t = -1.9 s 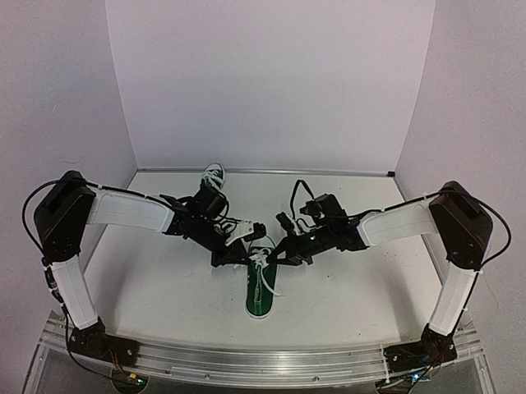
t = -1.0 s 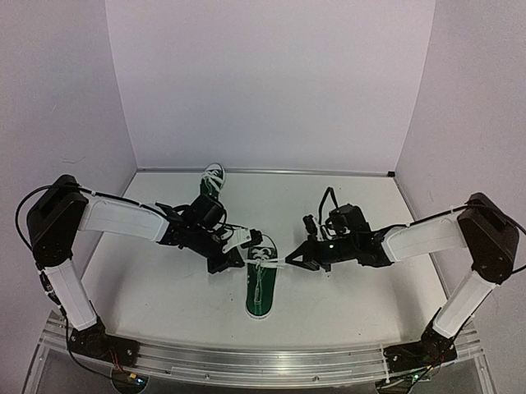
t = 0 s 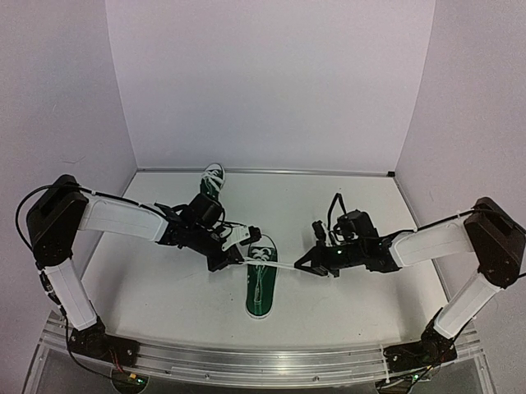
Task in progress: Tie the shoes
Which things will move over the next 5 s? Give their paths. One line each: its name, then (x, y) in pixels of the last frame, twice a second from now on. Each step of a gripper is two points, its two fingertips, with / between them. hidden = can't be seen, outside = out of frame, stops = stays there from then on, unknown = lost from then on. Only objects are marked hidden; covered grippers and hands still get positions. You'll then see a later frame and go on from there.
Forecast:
left gripper: (244, 262)/(244, 260) (242, 263)/(242, 262) (236, 263)/(235, 260) (234, 263)/(232, 259) (238, 267)/(237, 258) (246, 264)/(245, 255) (257, 250)/(257, 245) (271, 244)/(271, 242) (271, 246)/(269, 243) (258, 238)/(256, 233) (249, 255)/(248, 246)
right gripper: (294, 266)/(294, 264) (282, 266)/(281, 263) (281, 258)/(279, 254) (282, 254)/(281, 250) (284, 254)/(283, 250) (286, 254)/(285, 251) (287, 257)/(286, 253) (289, 259)/(287, 256) (289, 259)/(288, 256) (288, 262)/(287, 258) (284, 267)/(283, 263)

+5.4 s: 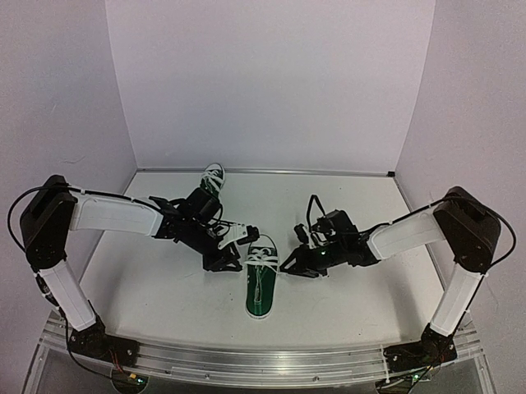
left gripper: (242, 269)/(241, 257) (245, 267)/(244, 259) (247, 265)/(246, 263) (248, 264)/(247, 262) (248, 263)/(248, 261) (248, 262)/(248, 261) (248, 262)/(248, 260) (249, 258)/(249, 257) (250, 253)/(249, 252) (249, 250)/(248, 249) (249, 246)/(248, 244)
right gripper: (280, 271)/(279, 268) (278, 272)/(277, 269) (276, 273)/(275, 270) (276, 273)/(273, 268) (275, 272)/(271, 266) (276, 271)/(270, 265) (274, 267)/(270, 264) (271, 264)/(269, 262) stops

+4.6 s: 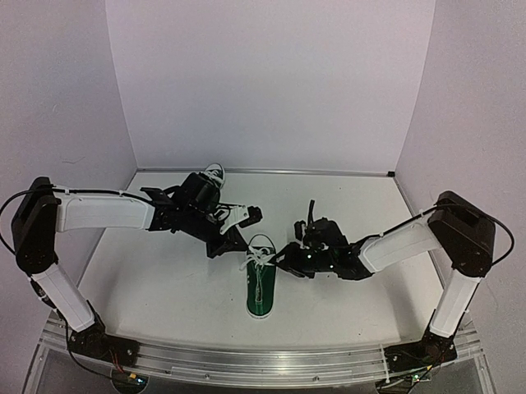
left gripper: (249, 250)/(248, 248) (248, 245)/(248, 243) (247, 242)/(246, 241) (247, 245)/(247, 244) (233, 271)/(232, 255) (236, 270)/(234, 255) (242, 269)/(241, 255) (248, 266)/(246, 258) (242, 264)/(241, 260) (239, 260)/(238, 257) (235, 257)/(234, 255)
right gripper: (270, 263)/(269, 261) (268, 263)/(267, 262) (267, 263)/(266, 262) (267, 263)/(266, 262) (275, 262)/(274, 260) (276, 263)/(276, 261) (276, 263)/(276, 261) (277, 264)/(277, 263) (282, 265)/(282, 263) (286, 265)/(286, 263) (291, 268)/(291, 266)

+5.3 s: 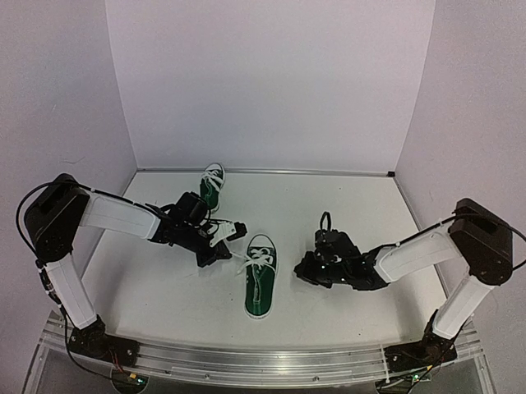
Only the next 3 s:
left gripper: (232, 257)/(231, 254) (239, 258)/(239, 257) (239, 261)/(239, 259) (239, 262)/(238, 257) (236, 256)/(234, 246) (216, 222)/(214, 219) (195, 227)/(193, 224)
right gripper: (294, 271)/(294, 268) (272, 258)/(264, 252) (270, 260)/(266, 255) (275, 262)/(274, 258) (279, 252)/(274, 246) (304, 230)/(304, 226) (319, 260)/(320, 257)

